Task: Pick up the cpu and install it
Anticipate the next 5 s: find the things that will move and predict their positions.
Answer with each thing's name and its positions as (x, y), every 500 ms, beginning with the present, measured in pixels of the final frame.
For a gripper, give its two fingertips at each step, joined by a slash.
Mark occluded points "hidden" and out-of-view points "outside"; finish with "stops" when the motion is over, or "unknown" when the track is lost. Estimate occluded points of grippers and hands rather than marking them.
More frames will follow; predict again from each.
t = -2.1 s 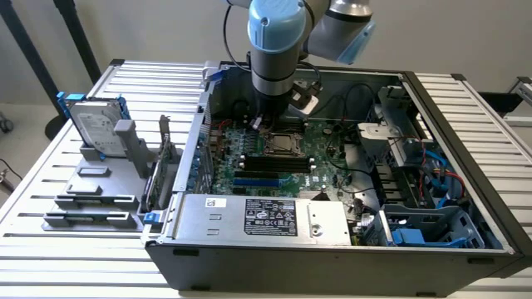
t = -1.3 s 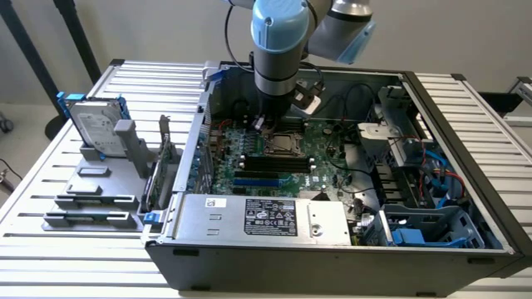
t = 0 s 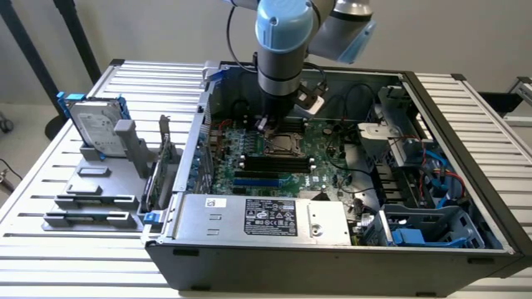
gripper: (275, 131)/(275, 131) (277, 131)/(277, 131) (279, 131)/(279, 131) (282, 131)/(282, 131) (284, 131)/(284, 131) stops

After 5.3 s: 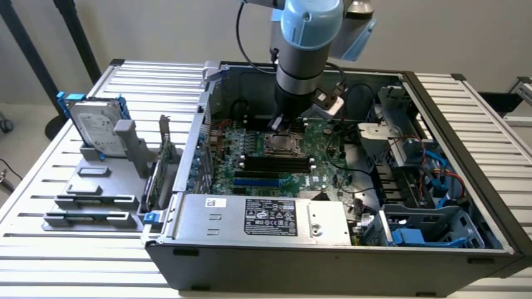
metal CPU socket hooked lever: (295, 142) (294, 142) (292, 143) (288, 144) (286, 145) (285, 147) stops
gripper: (287, 130)/(287, 130) (286, 131)/(286, 131) (285, 132)/(285, 132) (283, 134)/(283, 133) (281, 135)/(281, 135) (279, 137)/(279, 137) (276, 138)/(276, 138) (273, 139)/(273, 139) (269, 140)/(269, 140) stops

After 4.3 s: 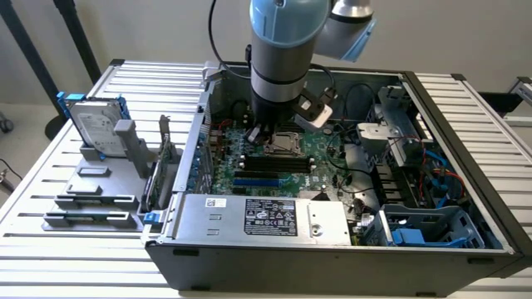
gripper: (269, 140)/(269, 140) (269, 141)/(269, 141) (268, 143)/(268, 142) (267, 144)/(267, 144) (265, 145)/(266, 145) (263, 145)/(264, 145) (262, 146)/(262, 146) (261, 148)/(261, 148) stops

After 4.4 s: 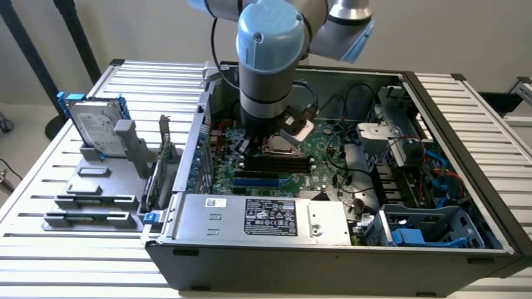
gripper: (260, 150)/(260, 150) (259, 151)/(260, 151) (259, 152)/(259, 151) (259, 153)/(259, 153) (259, 152)/(259, 152) (259, 148)/(259, 147) (259, 142)/(259, 142) (258, 138)/(258, 138) stops

